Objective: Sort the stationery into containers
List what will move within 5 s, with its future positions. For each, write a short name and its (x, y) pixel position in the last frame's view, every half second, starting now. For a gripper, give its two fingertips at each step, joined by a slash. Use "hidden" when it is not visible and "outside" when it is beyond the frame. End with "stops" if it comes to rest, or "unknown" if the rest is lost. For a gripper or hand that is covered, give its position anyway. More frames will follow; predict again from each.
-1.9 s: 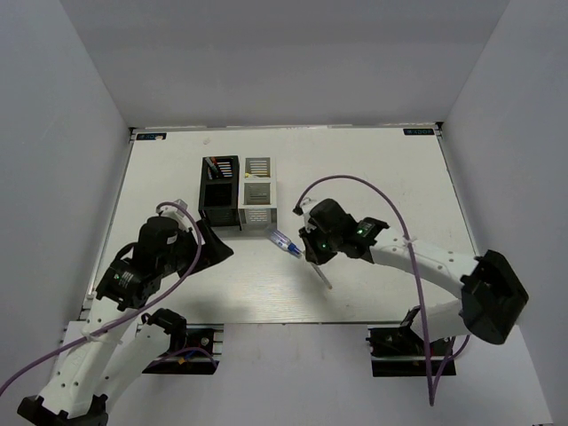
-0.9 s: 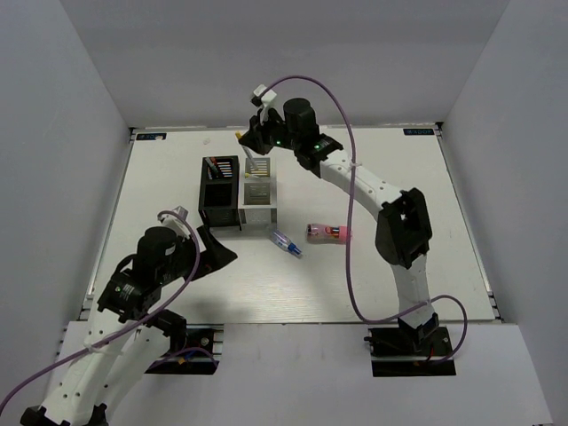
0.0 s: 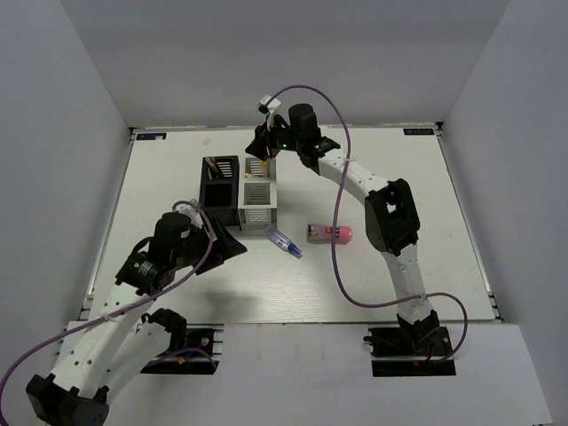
clear bottle with blue cap: (285, 242) (285, 242) hidden hidden hidden hidden hidden hidden hidden (288, 240) (263, 198)
robot's left gripper: (224, 260)/(245, 248) (245, 260)/(267, 249) (272, 259)/(297, 247) (279, 262)/(304, 247) (274, 258)/(299, 244) (269, 251)/(292, 236) (274, 249)/(294, 237) (276, 246)/(286, 241) (272, 274)/(283, 270) (304, 236)/(316, 233) (269, 198)/(277, 190)
robot's right gripper: (247, 150)/(253, 143) (300, 126)/(300, 126) (338, 184)/(341, 182) (347, 193)/(351, 191) (350, 196)/(354, 193) (353, 198)/(357, 196) (355, 200)/(359, 198) (356, 199)/(360, 197) (355, 202)/(358, 201) (355, 205)/(359, 203) (356, 210)/(360, 208)

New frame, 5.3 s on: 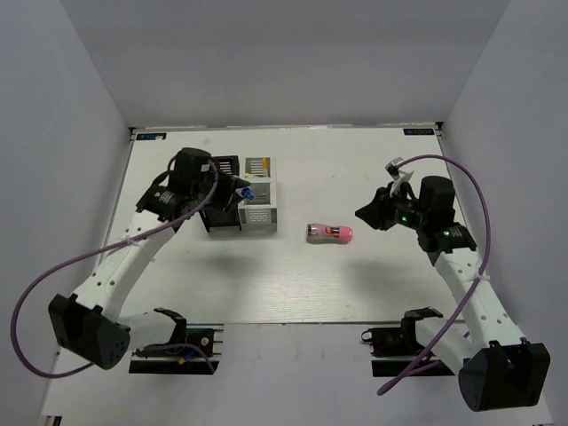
clear bottle with blue cap: (237, 191) (228, 194) (223, 195) hidden hidden (211, 192) stops
tube with pink cap: (329, 233) (329, 233) (329, 233) (329, 233) (329, 233) (329, 233) (329, 233) (329, 233) (328, 231) (312, 203) (281, 181)
robot's left gripper: (244, 195)/(248, 184) (234, 190)/(235, 178) (227, 201)/(228, 189) (227, 202)/(228, 189) (226, 201)/(228, 178) (221, 202)/(238, 187) (215, 258)/(233, 248) (215, 267)/(233, 257) (214, 271)/(232, 260) (213, 278)/(231, 267) (214, 280)/(231, 270)
robot's right gripper: (356, 211)/(360, 209) (356, 213)/(360, 211) (356, 213)/(360, 211) (356, 213)/(361, 211) (348, 220)/(359, 210) (339, 239)/(344, 215) (330, 237)/(330, 212) (338, 243)/(339, 221) (338, 235)/(339, 222) (330, 195)/(331, 180) (294, 183)/(293, 168)

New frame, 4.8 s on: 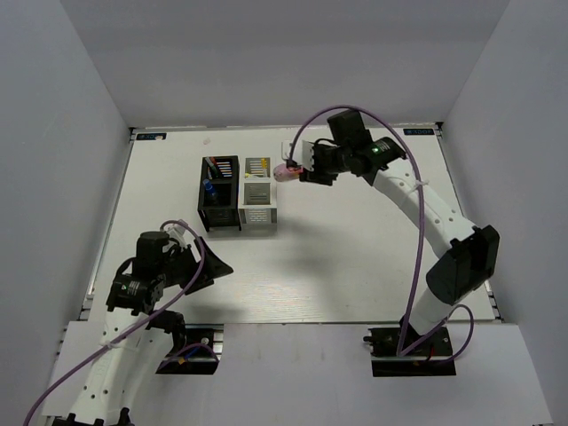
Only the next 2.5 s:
tube with pink cap: (294, 171) (265, 194) (258, 194) stops
robot's left gripper: (214, 280)/(231, 269) (214, 282)/(231, 272) (214, 283)/(231, 273) (215, 283)/(232, 272) (214, 263)/(233, 255) (214, 257)/(233, 249)
robot's right gripper: (308, 178)/(308, 162) (283, 194)/(281, 179) (276, 197)/(273, 182) (266, 199)/(262, 176) (292, 188)/(305, 158) (337, 231)/(357, 208)

